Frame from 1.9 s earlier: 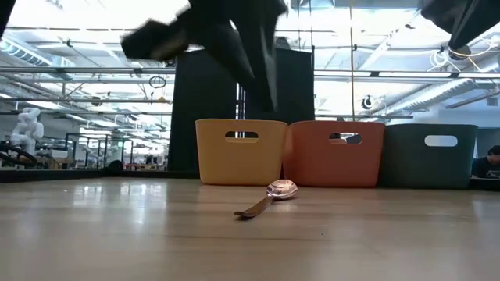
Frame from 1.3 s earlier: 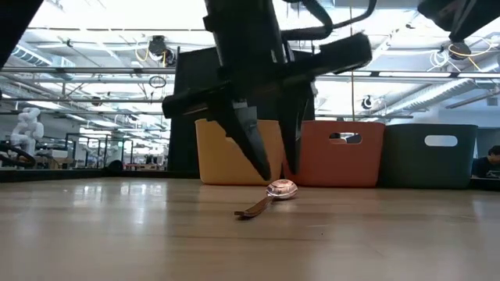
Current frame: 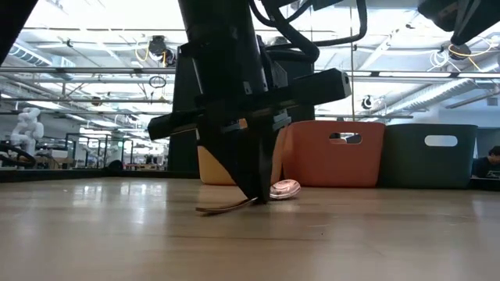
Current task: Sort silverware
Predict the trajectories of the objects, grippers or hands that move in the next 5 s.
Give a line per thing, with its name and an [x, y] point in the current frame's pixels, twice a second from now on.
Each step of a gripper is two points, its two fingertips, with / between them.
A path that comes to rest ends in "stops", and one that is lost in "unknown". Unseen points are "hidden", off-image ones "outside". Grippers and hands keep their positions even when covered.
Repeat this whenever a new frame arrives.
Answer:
copper spoon: [254, 197] [285, 154] [267, 113] [248, 87] hidden hidden hidden hidden hidden hidden hidden
robot's left gripper: [244, 208]/[249, 208] [278, 170]/[278, 170] [272, 66]/[272, 66] [241, 110]/[241, 110] [232, 137]/[238, 135] [258, 77]/[263, 72] outside outside outside [169, 13]/[166, 3] [160, 35]/[158, 25]
robot's right gripper: [460, 42]/[460, 42] [463, 42]/[463, 42] [457, 27]/[457, 27] [351, 31]/[351, 31] [342, 49]/[342, 49] [346, 2]/[346, 2] outside outside outside [391, 1]/[391, 1] [410, 25]/[410, 25]

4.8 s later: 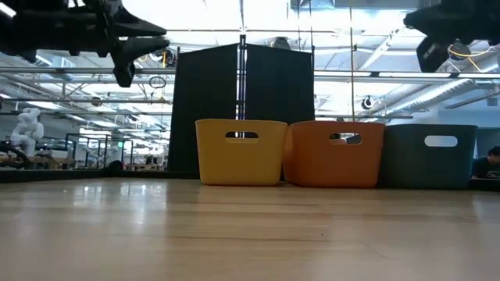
robot's left gripper: [169, 39]/[167, 30] [147, 49]/[145, 39] [139, 57]/[135, 47] [146, 90]/[145, 83] [142, 108]/[141, 104] stops
robot's right gripper: [403, 18]/[403, 18] [406, 39]/[406, 39] [401, 65]/[401, 65] [402, 79]/[402, 79] [406, 85]/[406, 85] stops

